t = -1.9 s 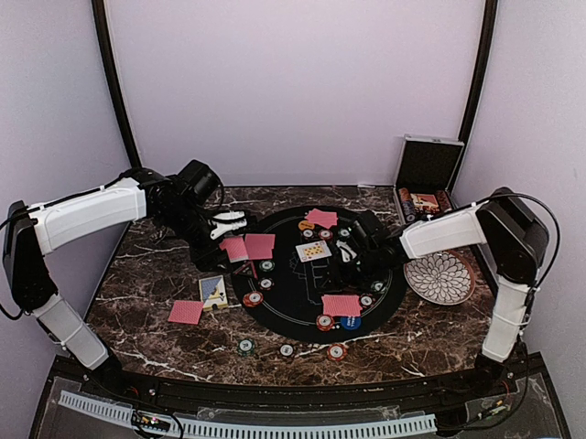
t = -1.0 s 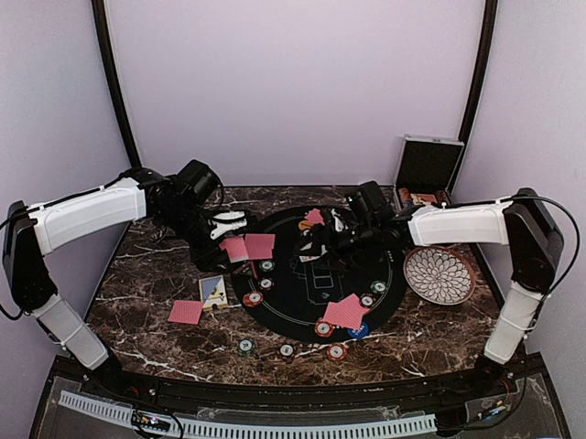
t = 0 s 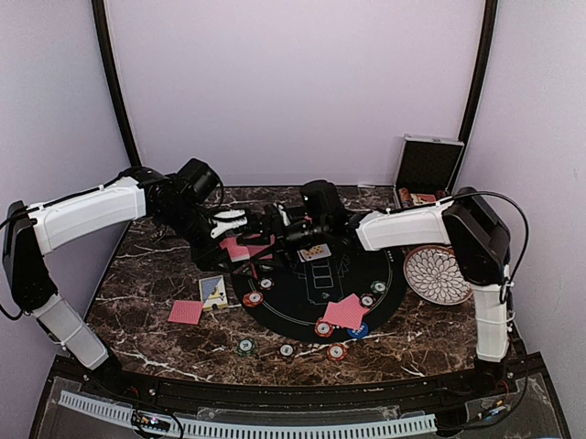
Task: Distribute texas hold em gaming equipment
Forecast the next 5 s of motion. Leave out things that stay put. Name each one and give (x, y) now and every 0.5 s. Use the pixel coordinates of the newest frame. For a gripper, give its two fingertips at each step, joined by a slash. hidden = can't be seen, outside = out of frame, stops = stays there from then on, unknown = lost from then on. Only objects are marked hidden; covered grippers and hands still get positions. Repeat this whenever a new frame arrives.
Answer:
red-backed face card: (235, 247) (236, 246) (236, 246) (237, 246) (241, 245) (245, 244) (280, 239) (329, 241) (327, 247) (322, 260) (317, 268)
robot's right gripper: (238, 242)/(251, 261) (225, 245)/(237, 265) (234, 248)/(244, 261) (245, 244)/(253, 254) (252, 242)/(256, 247) (259, 241)/(260, 242) (302, 221)/(302, 222) (343, 231)/(344, 231) (335, 240)/(336, 240) (319, 257)/(319, 256) (291, 267)/(302, 265)

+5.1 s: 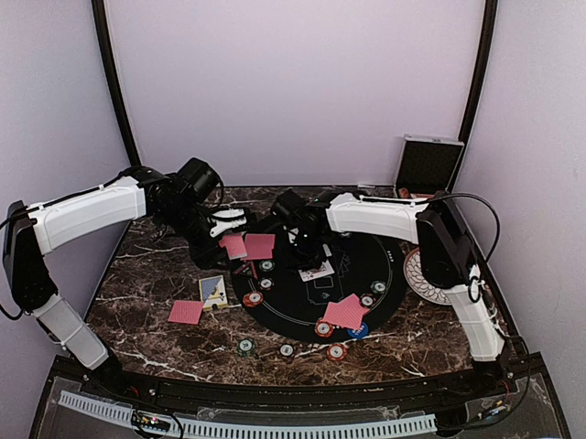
red-backed yellow number card: (233, 245) (233, 245) (233, 245) (235, 243) (235, 243) (235, 242) (235, 242) (235, 244) (236, 244) (239, 243) (264, 243)
robot's right gripper: (289, 270)/(304, 268) (324, 245)/(339, 250) (319, 254)/(335, 263) (265, 240)/(278, 255) (243, 238)/(253, 255) (228, 241)/(239, 258) (225, 247)/(236, 262) (238, 247)/(245, 259) (243, 244)/(250, 256) (249, 241)/(251, 244) (261, 242)/(261, 243)

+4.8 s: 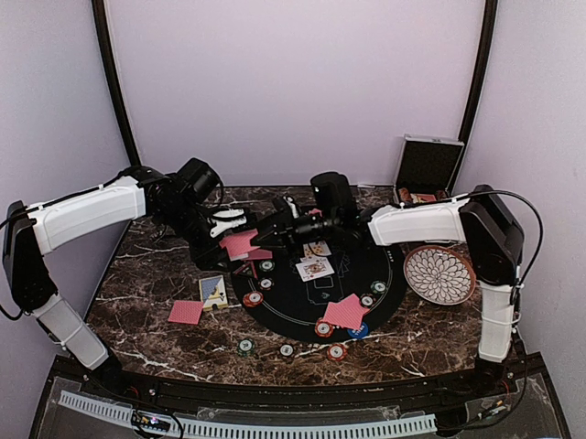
red-backed yellow number card: (241, 242) (292, 244) (333, 248) (326, 266) (312, 283) (306, 286) stops
robot's right gripper: (253, 243)/(253, 244) (286, 227)/(287, 228) (346, 246)/(347, 246) (328, 264)/(329, 264) (304, 285)/(308, 283) (288, 285)/(308, 282) (315, 267)/(333, 272) (314, 277)/(329, 282) (314, 277)/(328, 282) (277, 241)/(295, 252) (244, 246)/(258, 262)

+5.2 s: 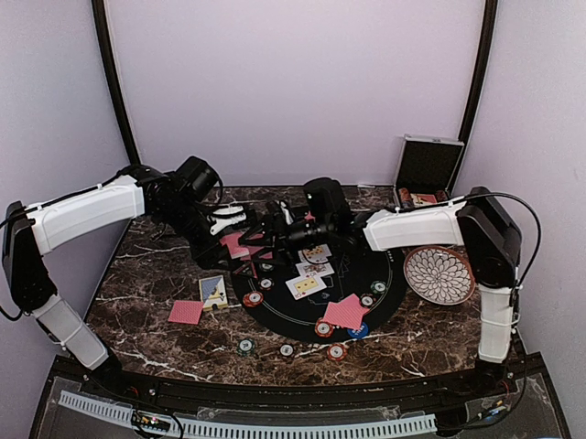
red-backed playing card: (234, 243) (235, 242) (236, 243) (237, 244) (240, 243) (246, 241) (255, 239) (298, 247) (339, 254) (342, 254) (342, 258)
robot's right gripper: (240, 243)/(252, 259) (230, 244)/(240, 261) (229, 249)/(239, 265) (240, 248)/(248, 260) (247, 246)/(254, 256) (252, 245)/(255, 250) (264, 242)/(264, 243) (322, 241)/(322, 241) (347, 256)/(347, 257) (351, 255)/(352, 256) (349, 243)/(363, 254)

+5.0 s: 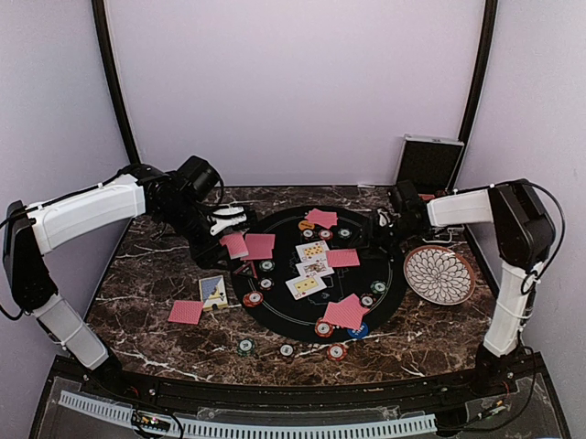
red-backed card deck: (234, 244) (235, 244) (237, 242) (237, 241) (238, 241) (238, 241) (238, 240) (238, 240) (236, 238) (228, 233) (208, 233)
red-backed playing card: (234, 243) (235, 243) (237, 241) (237, 241) (238, 241) (241, 238) (245, 236) (255, 234) (311, 230) (343, 255) (345, 266)
robot's left gripper: (224, 246)/(230, 268) (225, 244)/(231, 267) (227, 244)/(233, 265) (228, 242)/(235, 264) (228, 243)/(234, 264) (228, 243)/(234, 264) (228, 241)/(234, 262) (228, 239)/(235, 261) (226, 239)/(233, 261) (217, 234)/(225, 255) (199, 232)/(208, 251)
robot's right gripper: (349, 246)/(363, 256) (290, 232)/(308, 246) (250, 236)/(264, 254) (233, 238)/(244, 255) (239, 241)/(247, 254) (252, 237)/(257, 246) (254, 237)/(255, 239) (267, 233)/(267, 234) (326, 226)/(326, 227) (355, 250)/(355, 250) (357, 265)/(363, 269)

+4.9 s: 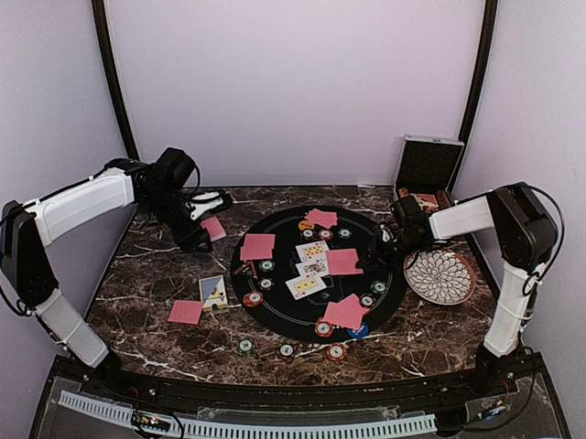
red-backed card deck: (212, 229) (178, 265) (181, 294) (185, 307) (183, 309) (168, 315) (161, 318) stops
robot's left gripper: (200, 231)/(210, 250) (169, 266)/(176, 286) (174, 295)/(179, 316) (181, 305)/(183, 327) (183, 299)/(185, 323) (182, 295)/(185, 327) (182, 280)/(187, 312) (157, 231)/(178, 255) (151, 226)/(178, 236) (154, 221)/(182, 229) (147, 237)/(176, 244)
robot's right gripper: (357, 265)/(362, 268) (350, 253)/(366, 262) (357, 234)/(374, 244) (354, 234)/(372, 244) (354, 231)/(372, 242) (351, 231)/(369, 242) (350, 224)/(378, 239) (388, 199)/(419, 212) (437, 220)/(470, 231) (455, 217)/(486, 230) (456, 234)/(486, 246)

